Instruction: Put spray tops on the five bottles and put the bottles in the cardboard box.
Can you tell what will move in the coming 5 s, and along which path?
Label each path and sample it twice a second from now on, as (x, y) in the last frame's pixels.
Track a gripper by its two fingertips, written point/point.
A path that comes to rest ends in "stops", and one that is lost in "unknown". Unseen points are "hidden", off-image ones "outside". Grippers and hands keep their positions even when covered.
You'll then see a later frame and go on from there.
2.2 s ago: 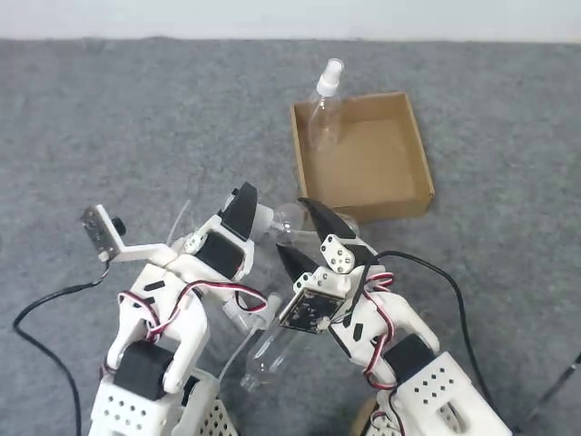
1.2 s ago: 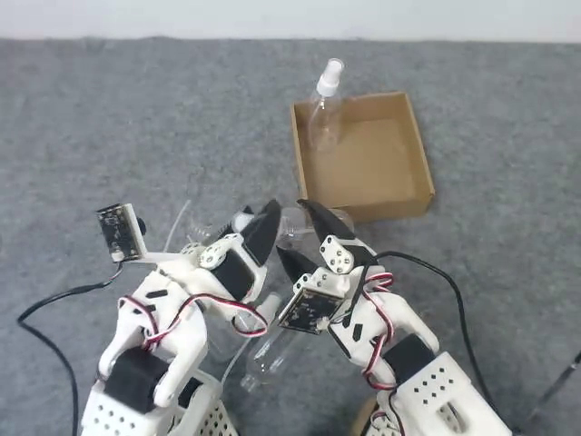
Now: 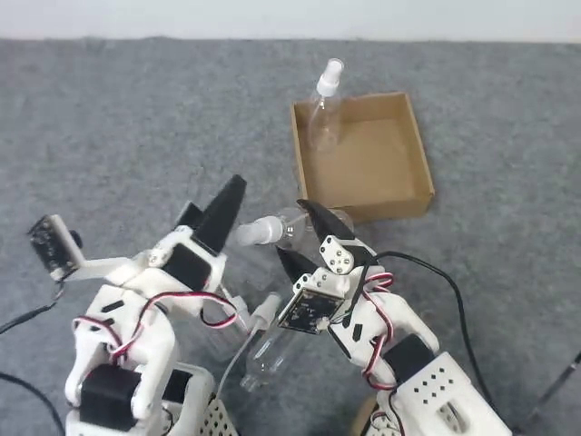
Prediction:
clear bottle with white spray top: (301, 228) (307, 222) (313, 215) (318, 211) (321, 210) (322, 210) (319, 211) (323, 208) (336, 200) (341, 195) (342, 187)
left gripper: (190, 202)/(240, 175) (188, 190)/(235, 164) (186, 179)/(230, 153) (204, 179)/(249, 161) (244, 194)/(295, 191) (239, 196)/(291, 190) (192, 189)/(243, 171) (172, 198)/(219, 176) (159, 198)/(205, 174) stops
right gripper: (276, 246)/(298, 200) (281, 232)/(307, 192) (285, 218)/(317, 184) (289, 211)/(323, 180) (292, 213)/(325, 179) (294, 215)/(325, 179) (289, 207)/(321, 181) (294, 204)/(327, 179) (308, 194)/(343, 170) (314, 186)/(349, 163) (312, 177)/(348, 153)

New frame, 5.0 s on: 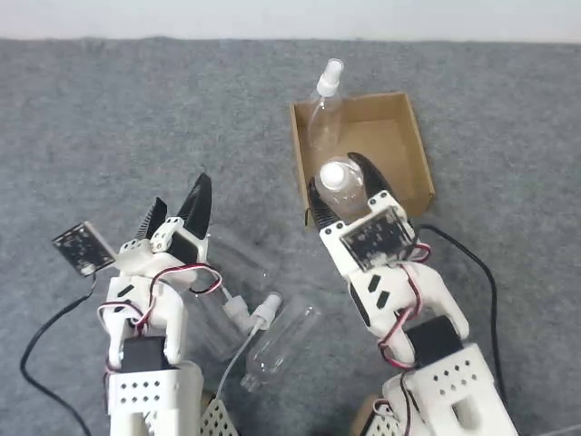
clear bottle with white spray top: (342, 187) (349, 166) (338, 155) (328, 144) (330, 144) (321, 141) (331, 129) (330, 131) stops
right gripper: (312, 177)/(348, 153) (322, 163)/(360, 144) (316, 157)/(354, 140) (310, 151)/(348, 136) (308, 146)/(350, 139) (302, 146)/(341, 134) (310, 126)/(350, 120) (309, 130)/(350, 124) (308, 133)/(349, 128) stops

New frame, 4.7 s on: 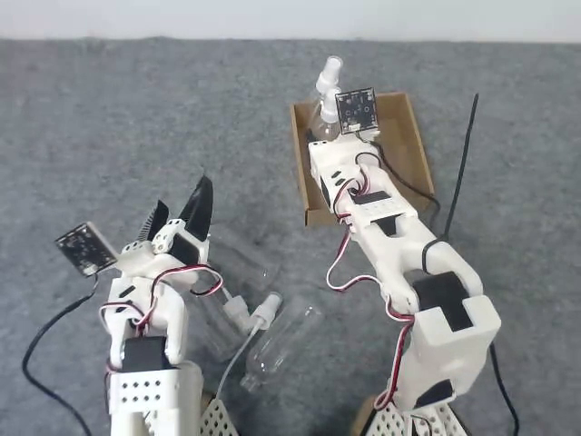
clear bottle with white spray top: (328, 134) (328, 134) (330, 137) (332, 140) (335, 143) stops
right gripper: (308, 134)/(349, 130) (307, 132)/(349, 130) (308, 131)/(352, 130) (310, 133)/(355, 133) (315, 147)/(357, 143) (317, 153)/(360, 147) (321, 160)/(362, 153) (324, 170)/(362, 158) (326, 177)/(362, 161) stops

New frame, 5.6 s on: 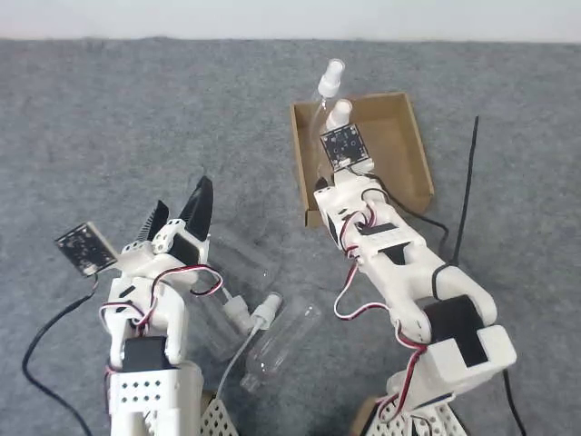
left gripper: (160, 200)/(205, 175) (160, 200)/(205, 175) (154, 199)/(199, 174) (130, 197)/(173, 168) (114, 196)/(158, 165) (114, 196)/(158, 165) (114, 196)/(158, 165) (114, 197)/(158, 166) (112, 199)/(157, 168) (99, 200)/(143, 168) (95, 201)/(140, 168)
right gripper: (320, 177)/(360, 163) (322, 174)/(362, 163) (324, 170)/(364, 164) (320, 180)/(362, 171) (320, 200)/(360, 186) (291, 240)/(336, 207) (297, 253)/(339, 214) (288, 294)/(323, 242) (273, 331)/(293, 270) (266, 347)/(274, 285) (267, 354)/(272, 294)

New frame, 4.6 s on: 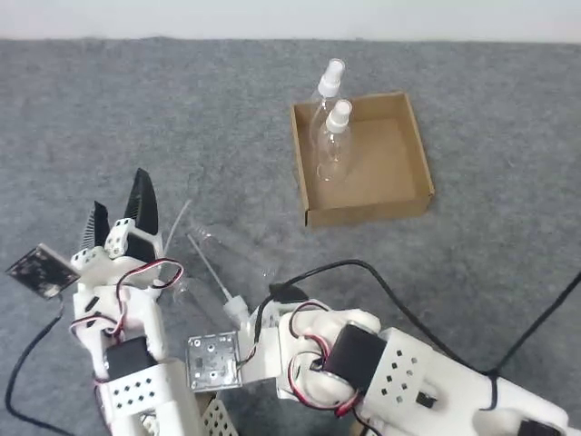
clear uncapped bottle: (282, 342) (282, 342) (280, 344) (278, 345) (281, 344) (308, 333) (335, 323) (359, 314) (366, 317) stops
right gripper: (265, 350)/(271, 287) (268, 355)/(272, 295) (273, 360)/(274, 303) (278, 364)/(276, 310) (286, 366)/(282, 314) (310, 355)/(310, 304) (334, 344)/(338, 295) (356, 337)/(364, 288) (360, 340)/(367, 290) (347, 341)/(354, 290) (340, 338)/(348, 289)

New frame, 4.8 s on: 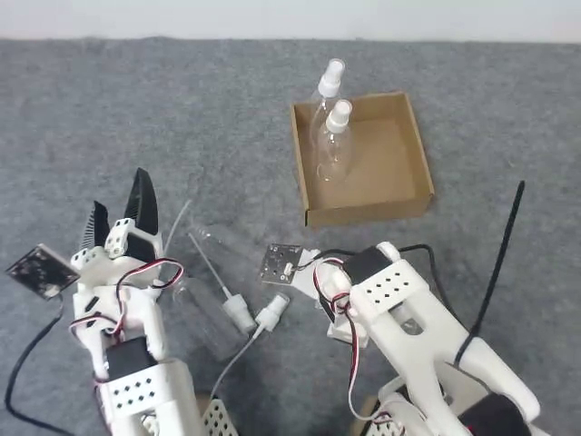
clear uncapped bottle: (366, 317) (366, 317) (366, 317) (366, 317) (364, 316) (359, 307) (362, 293) (367, 279) (372, 269) (380, 263) (387, 258)
left gripper: (95, 201)/(140, 168) (95, 201)/(140, 168) (95, 201)/(140, 168) (95, 201)/(140, 168) (95, 201)/(140, 168) (95, 201)/(140, 168) (95, 201)/(140, 168) (95, 201)/(140, 168) (100, 202)/(146, 171) (112, 205)/(161, 178) (125, 207)/(177, 186)
right gripper: (340, 339)/(347, 289) (338, 337)/(349, 289) (339, 337)/(350, 290) (339, 336)/(351, 292) (337, 331)/(354, 292) (334, 317)/(358, 283) (335, 299)/(366, 270) (337, 282)/(376, 258) (342, 269)/(386, 248) (350, 261)/(394, 244) (359, 253)/(403, 241)

